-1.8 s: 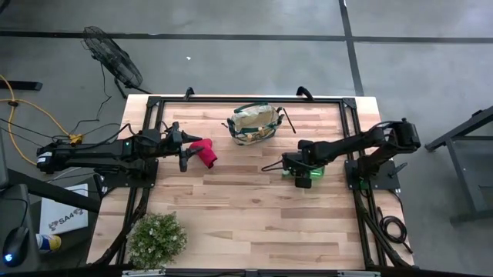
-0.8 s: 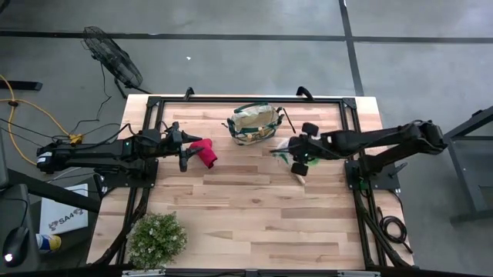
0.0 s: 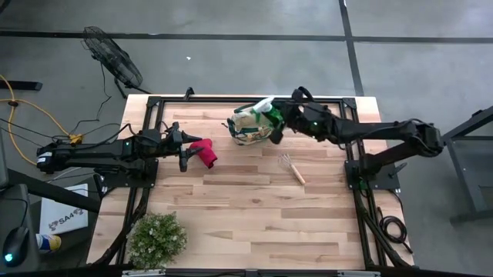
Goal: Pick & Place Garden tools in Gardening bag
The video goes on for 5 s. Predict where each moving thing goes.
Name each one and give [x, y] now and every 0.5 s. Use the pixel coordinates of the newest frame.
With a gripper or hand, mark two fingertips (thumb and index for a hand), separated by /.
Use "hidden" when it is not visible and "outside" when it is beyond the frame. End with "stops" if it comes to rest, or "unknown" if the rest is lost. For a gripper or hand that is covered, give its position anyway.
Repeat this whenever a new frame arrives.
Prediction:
green spray bottle: [269, 112] [253, 108] [262, 109] [263, 109] [263, 110] [263, 110] [260, 114] [256, 114] [251, 114] stops
robot's right gripper: [262, 112]/[266, 105] [249, 104]/[253, 99] [257, 102]/[262, 98] [259, 103]/[263, 98] [260, 103]/[264, 99] [260, 103]/[264, 99] [256, 109]/[260, 105] [257, 108]/[263, 103] [259, 107]/[267, 100] [263, 103]/[268, 98] [258, 100]/[258, 99]

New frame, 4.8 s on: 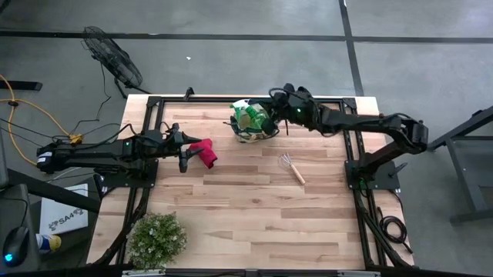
robot's right gripper: [259, 102]/[259, 101] [251, 103]/[251, 103] [245, 109]/[245, 109] [255, 113]/[255, 113] [266, 111]/[266, 111] [258, 116]/[258, 116] [264, 124]/[264, 123] [268, 128]/[268, 128] [264, 120]/[264, 120] [245, 108]/[245, 108] [241, 112]/[242, 102]

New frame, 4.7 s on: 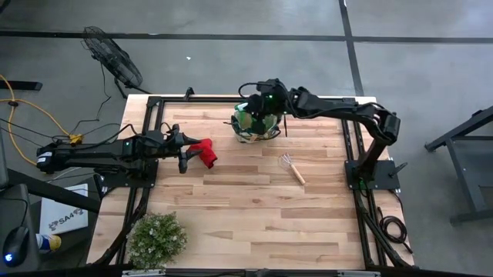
green spray bottle: [250, 117] [250, 118] [250, 117] [251, 116] [252, 115] [253, 113] [253, 113] [256, 112] [259, 112] [262, 112] [263, 112]
human hand: outside [272, 265]/[282, 269] [270, 267]/[284, 269] [273, 267]/[287, 269] [277, 266]/[289, 269] [281, 268]/[292, 270] [286, 271]/[297, 273] [289, 269]/[301, 272] outside outside outside
robot's right gripper: [243, 111]/[243, 110] [242, 110]/[244, 96] [246, 113]/[246, 99] [246, 114]/[244, 102] [247, 107]/[247, 100] [256, 101]/[256, 94] [259, 98]/[259, 92] [263, 100]/[264, 92] [264, 102]/[264, 90] [266, 93]/[269, 80] [275, 114]/[281, 101]

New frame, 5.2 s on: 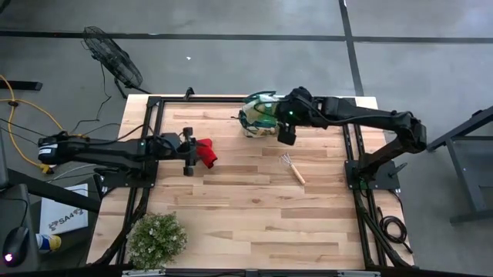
red gardening gloves: [204, 152] [204, 152] [204, 152] [203, 149] [215, 143] [227, 134] [237, 116] [246, 111] [254, 106] [261, 104] [262, 109]
robot's left gripper: [209, 147]/[209, 156] [214, 150]/[211, 161] [208, 151]/[203, 162] [208, 150]/[203, 159] [209, 154]/[209, 155] [232, 135]/[232, 137] [244, 118]/[244, 120] [263, 104]/[263, 105] [262, 94]/[262, 95] [261, 99]/[262, 100] [259, 102]/[264, 107]
robot's right gripper: [278, 123]/[282, 110] [280, 128]/[284, 115] [282, 131]/[285, 117] [282, 132]/[286, 119] [283, 133]/[287, 120] [283, 132]/[286, 120] [280, 131]/[284, 118] [283, 121]/[290, 109] [287, 114]/[295, 102] stops

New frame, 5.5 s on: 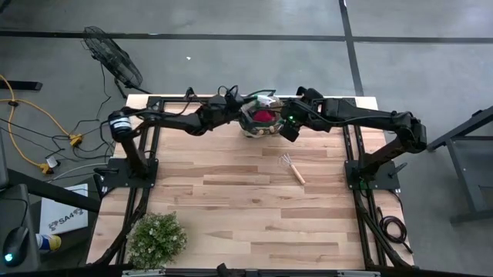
red gardening gloves: [263, 115] [260, 115] [260, 115] [260, 115] [260, 115] [260, 115] [260, 115] [265, 115] [268, 117] [264, 122] [258, 127]
floral gardening bag: [263, 116] [263, 116] [263, 116] [263, 116] [263, 116] [263, 116] [263, 116] [267, 118] [269, 121] [267, 125] [262, 130]
robot's left gripper: [255, 98]/[261, 106] [241, 98]/[247, 108] [237, 107]/[241, 117] [237, 107]/[241, 117] [237, 107]/[241, 117] [236, 107]/[241, 118] [237, 108]/[241, 118] stops
robot's right gripper: [288, 118]/[296, 107] [280, 138]/[285, 125] [283, 142]/[287, 131] [279, 135]/[281, 124] [277, 133]/[278, 124] [278, 130]/[279, 126] [278, 128]/[278, 128] [280, 118]/[280, 118] [280, 120]/[280, 120] [271, 134]/[271, 134] [256, 141]/[256, 141]

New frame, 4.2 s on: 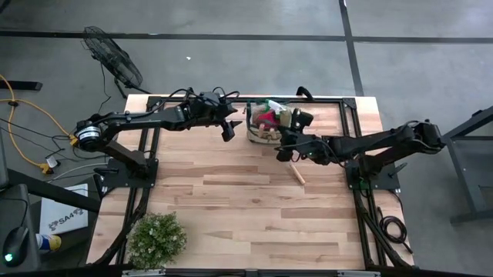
green spray bottle: [270, 111] [267, 117] [265, 123] [257, 131] [243, 138] [236, 140] [233, 138] [233, 131] [238, 122] stops
red gardening gloves: [267, 119] [261, 124] [255, 130] [246, 132] [237, 131] [234, 131] [234, 128] [238, 123] [244, 117] stops
floral gardening bag: [270, 122] [265, 127] [261, 132] [251, 135] [238, 138] [233, 133] [232, 129] [234, 123] [240, 114] stops
robot's left gripper: [237, 111]/[241, 121] [238, 111]/[242, 122] [234, 107]/[239, 117] [226, 100]/[232, 110] [217, 97]/[224, 107] [210, 93]/[218, 103] [209, 93]/[217, 103] [207, 92]/[215, 101] [208, 93]/[216, 103] stops
robot's right gripper: [278, 126]/[278, 126] [266, 137]/[266, 137] [251, 141]/[251, 140] [234, 139]/[234, 139] [218, 133]/[218, 133] [215, 117]/[215, 116] [219, 109]/[219, 109] [225, 100]/[225, 99] [236, 89]/[236, 89] [237, 89]/[239, 88] [232, 94]/[240, 88]

